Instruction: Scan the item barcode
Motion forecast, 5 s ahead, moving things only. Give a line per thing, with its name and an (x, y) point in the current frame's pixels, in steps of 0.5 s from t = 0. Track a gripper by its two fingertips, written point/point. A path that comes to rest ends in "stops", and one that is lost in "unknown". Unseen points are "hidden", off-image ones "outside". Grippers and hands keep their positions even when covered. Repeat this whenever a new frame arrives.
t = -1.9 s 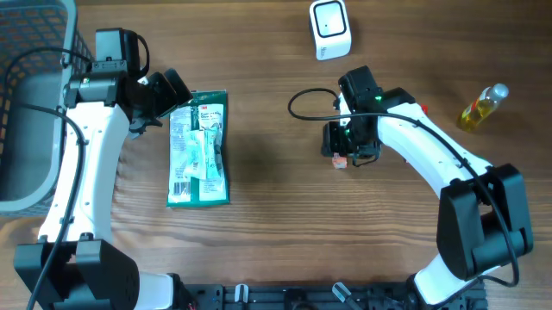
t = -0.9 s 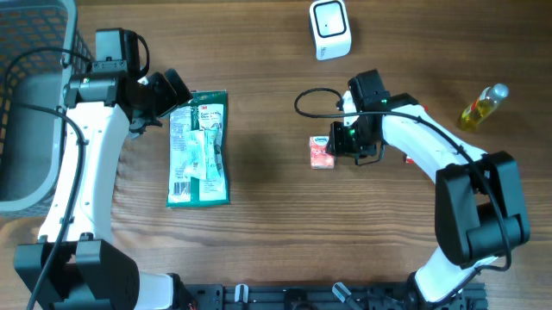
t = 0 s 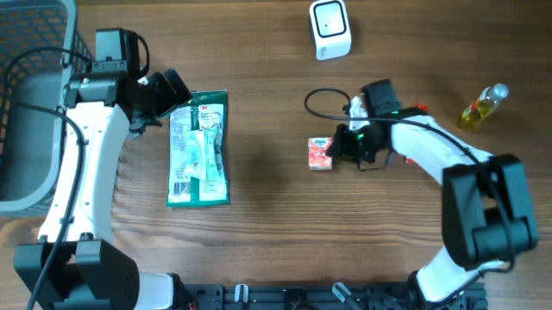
small red tissue pack: (320, 154) (314, 165) (331, 176) (336, 163) hidden hidden hidden hidden (387, 141) stops
robot's right gripper: (328, 153)/(329, 153) (320, 162)/(320, 162) (344, 177)/(344, 177) (374, 154)/(375, 154) (362, 50)/(362, 49) (352, 16)/(352, 16) (362, 22)/(363, 22) (382, 119)/(383, 119) (353, 129)/(380, 133) (320, 124)/(350, 131) (322, 95)/(354, 97)

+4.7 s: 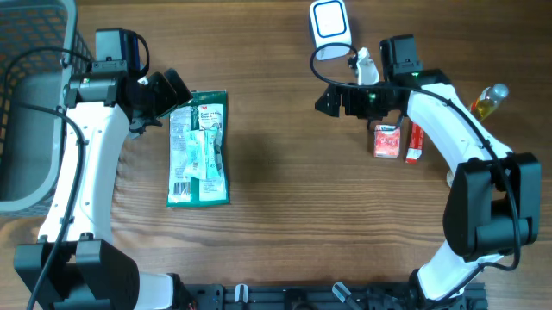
light teal wipes packet: (203, 154) (203, 154) (203, 154) (203, 154) (203, 154) (204, 151) (288, 147) (298, 147) stops
robot's left gripper: (148, 117)/(185, 94) (148, 117)/(185, 94) (148, 117)/(185, 94) (148, 117)/(185, 94) (148, 117)/(185, 94) (148, 117)/(185, 94) (148, 117)/(185, 94) (195, 110)/(196, 110) (289, 160)/(289, 160) (288, 161)/(288, 161) (261, 143)/(261, 143)
robot's right gripper: (317, 105)/(347, 108) (323, 95)/(355, 97) (328, 75)/(349, 107) (208, 144)/(228, 135) (203, 150)/(214, 148) (209, 146)/(210, 146) (300, 141)/(303, 143) (323, 125)/(324, 125) (303, 144)/(303, 144) (311, 152)/(312, 152) (310, 151)/(310, 151)

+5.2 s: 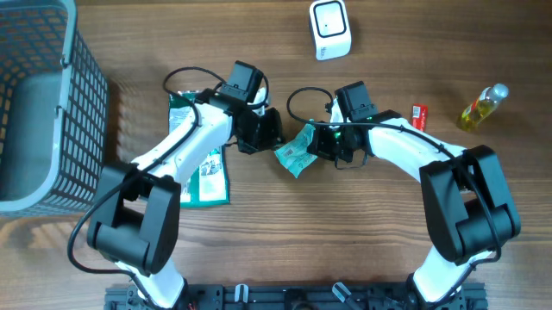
light teal wipes packet: (298, 150) (299, 149) (304, 147) (303, 146) (303, 145) (302, 145) (301, 146) (301, 147) (310, 149) (317, 151) (315, 150)
robot's left gripper: (283, 142)/(283, 142) (291, 152)/(292, 152) (291, 151)/(291, 151) (276, 146)/(276, 146) (270, 145)/(270, 145) (293, 168)/(293, 168) (277, 141)/(277, 141) (254, 144)/(254, 144) (270, 135)/(270, 135) (291, 143)/(291, 143) (296, 152)/(296, 152)
robot's right gripper: (310, 151)/(310, 151) (310, 150)/(310, 150) (322, 137)/(324, 137) (319, 142)/(320, 142) (319, 142)/(319, 142) (319, 142)/(319, 142) (319, 142)/(319, 142) (308, 138)/(321, 143) (322, 147)/(344, 154) (339, 139)/(364, 144) (339, 149)/(362, 156)

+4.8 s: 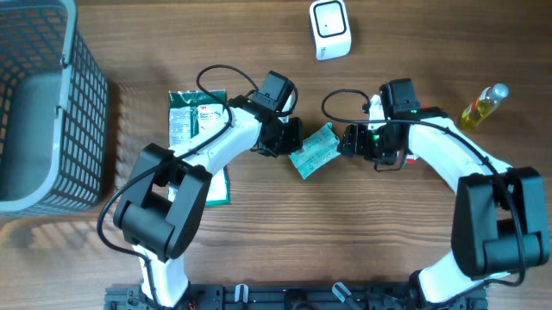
light teal wipes packet: (316, 151) (314, 150) (312, 148) (315, 156) (317, 165) hidden hidden (342, 15) (329, 19) hidden (365, 152)
robot's left gripper: (299, 148)/(299, 148) (296, 152)/(296, 152) (296, 151)/(296, 151) (233, 103)/(238, 101) (175, 107)/(213, 97) stops
robot's right gripper: (339, 149)/(364, 155) (326, 143)/(341, 150) (327, 143)/(331, 145) (326, 143)/(328, 144) (335, 158)/(336, 158) (343, 93)/(345, 92) (343, 15)/(346, 13) outside (314, 22)/(316, 20) (370, 25)/(373, 24) (375, 141)/(378, 141)

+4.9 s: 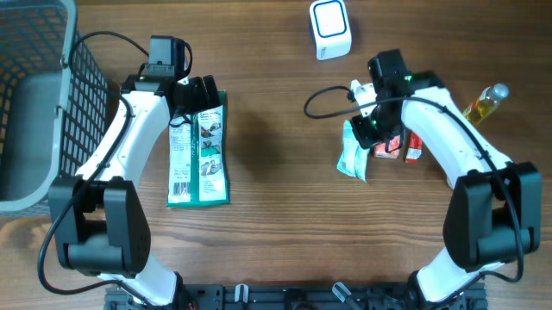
light teal wipes packet: (354, 152) (406, 152) (411, 139) stops
large green and white 3M package: (198, 149) (198, 149) (198, 149) (198, 149) (198, 149) (222, 154) (259, 164) (260, 165) (265, 164) (288, 151) (290, 151)
robot's left gripper: (176, 107)/(214, 97) (176, 107)/(214, 97) (176, 107)/(214, 97) (176, 107)/(214, 97) (172, 114)/(197, 112) (191, 146)/(201, 145) (247, 147)/(260, 146) (239, 152)/(255, 152) (234, 171)/(243, 171) (267, 159)/(267, 159) (270, 162)/(271, 162)
robot's right gripper: (362, 140)/(364, 139) (413, 138)/(415, 137) (368, 132)/(403, 122) (308, 134)/(339, 143) (284, 153)/(315, 155) (286, 153)/(318, 155) (289, 155)/(312, 159) (292, 138)/(306, 143) (293, 177)/(316, 184) (287, 175)/(311, 181) (283, 169)/(299, 173)

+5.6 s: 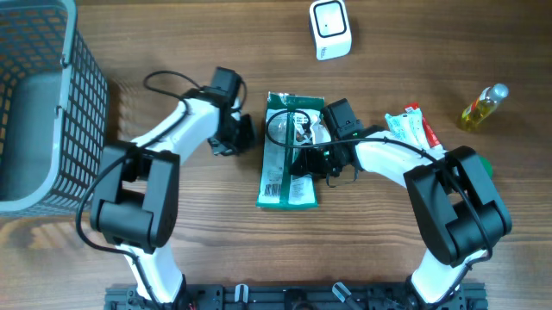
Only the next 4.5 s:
large green and white 3M package: (292, 151) (292, 89) (286, 42) (276, 9) (302, 1) (292, 18) (306, 34) (318, 95) (347, 140) (342, 145)
robot's left gripper: (248, 151)/(254, 149) (187, 141)/(220, 124) stops
robot's right gripper: (291, 172)/(293, 172) (282, 131)/(283, 130) (323, 57)/(323, 57) (297, 9)/(297, 8) outside (309, 30)/(309, 30) (304, 21)/(304, 21) (325, 135)/(325, 135) (337, 153)/(370, 151) (327, 147)/(329, 147)

